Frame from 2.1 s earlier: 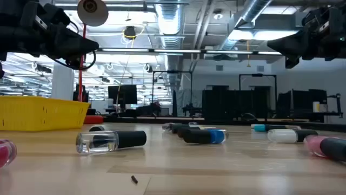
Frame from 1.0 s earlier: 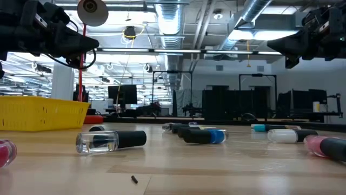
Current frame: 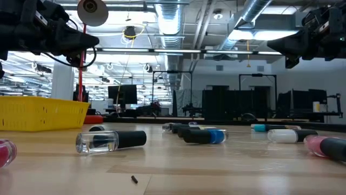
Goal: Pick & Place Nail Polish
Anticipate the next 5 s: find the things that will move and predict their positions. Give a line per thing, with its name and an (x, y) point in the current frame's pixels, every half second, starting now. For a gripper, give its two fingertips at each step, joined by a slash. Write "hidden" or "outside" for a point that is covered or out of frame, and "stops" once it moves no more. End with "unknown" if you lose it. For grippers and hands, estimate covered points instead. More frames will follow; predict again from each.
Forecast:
cream nail polish bottle: (98, 131) (98, 131) (98, 131) (98, 131) (98, 131) (98, 131) (98, 130) (101, 130) (105, 131) (118, 80) (92, 63)
robot's left gripper: (99, 41)/(99, 41) (98, 20)/(97, 19) outside (126, 25)/(119, 14) (113, 93)/(91, 93) (124, 100)/(103, 100) (120, 126)/(95, 130) (114, 135)/(94, 138) (118, 132)/(111, 133) (148, 67)/(146, 67) (101, 60)/(101, 59)

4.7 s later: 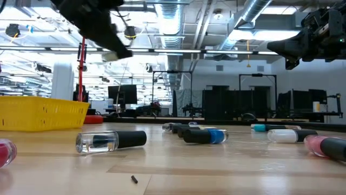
cream nail polish bottle: (117, 55) (76, 68) (69, 79) (62, 89) hidden hidden hidden hidden hidden hidden hidden
robot's left gripper: (130, 55)/(129, 54) (88, 70)/(89, 70) (79, 90)/(80, 90) (76, 94)/(78, 95) (68, 102)/(70, 103) (56, 110)/(61, 113) (64, 105)/(71, 110) (83, 85)/(88, 85) (96, 22)/(93, 4) outside (92, 6)/outside
robot's right gripper: (267, 47)/(267, 47) (267, 47)/(267, 47) (267, 47)/(267, 47) (267, 45)/(267, 45) (267, 45)/(267, 45) (264, 51)/(264, 51) (263, 46)/(264, 53) (259, 91)/(261, 93) (261, 97)/(262, 98) (293, 122)/(290, 119) (294, 137)/(288, 131)

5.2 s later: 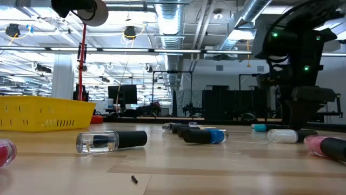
peach nail polish bottle: (285, 129) (285, 129) (284, 129) (284, 129) (260, 118) (230, 103) (189, 57) (128, 46) (68, 59) (58, 90) hidden
robot's left gripper: (93, 5)/outside (93, 4)/outside (92, 3)/outside (93, 2)/outside (93, 2)/outside (93, 2)/outside (93, 2)/outside outside outside outside (82, 2)/outside
robot's right gripper: (296, 138)/(288, 133) (292, 134)/(287, 131) (285, 125)/(274, 122) (297, 144)/(283, 140) (285, 136)/(280, 135) (236, 116)/(233, 115) (181, 56)/(181, 58) (126, 48)/(128, 50) (56, 60)/(61, 62) (52, 80)/(59, 81) (71, 79)/(79, 80)

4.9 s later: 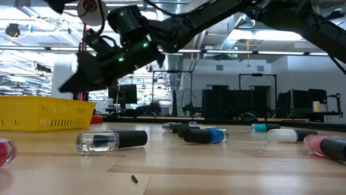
robot's right gripper: (61, 89)/(71, 90) (121, 36)/(119, 43) (181, 22)/(175, 30) (206, 41)/(203, 46) (206, 49)/(203, 54) (209, 56)/(207, 61) (217, 73)/(217, 75) (241, 100)/(241, 99) (262, 122)/(260, 119) (263, 123)/(260, 121) (267, 126)/(265, 124)

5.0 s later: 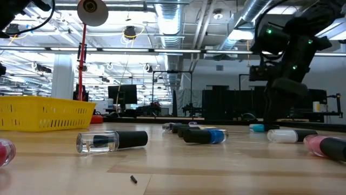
teal nail polish bottle: (264, 128) (264, 128) (260, 126) (256, 123) (247, 117) (205, 89) (134, 63) (63, 66) (58, 89) hidden hidden
robot's right gripper: (267, 126)/(265, 124) (267, 137)/(265, 135) (262, 133)/(261, 131) (253, 127)/(252, 126) (245, 121)/(244, 120) (202, 80)/(203, 81) (121, 56)/(124, 57) (56, 66)/(62, 67) (50, 82)/(60, 83) (79, 53)/(88, 55) (172, 80)/(177, 80)

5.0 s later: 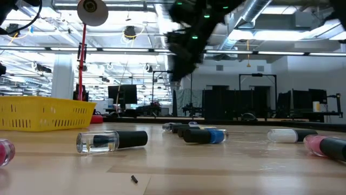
purple nail polish bottle: (194, 125) (194, 125) (194, 125) (195, 125) (195, 125) (192, 124) (190, 122) (152, 90) (119, 53) (99, 54) (82, 64)
robot's right gripper: (172, 80)/(177, 80) (202, 103)/(212, 103) (183, 113)/(197, 113) (186, 126)/(201, 125) (191, 129)/(204, 127) (194, 130)/(200, 129) (189, 128)/(194, 127) (152, 96)/(158, 96) (111, 51)/(117, 54) (99, 23)/(105, 28) (88, 36)/(94, 40)

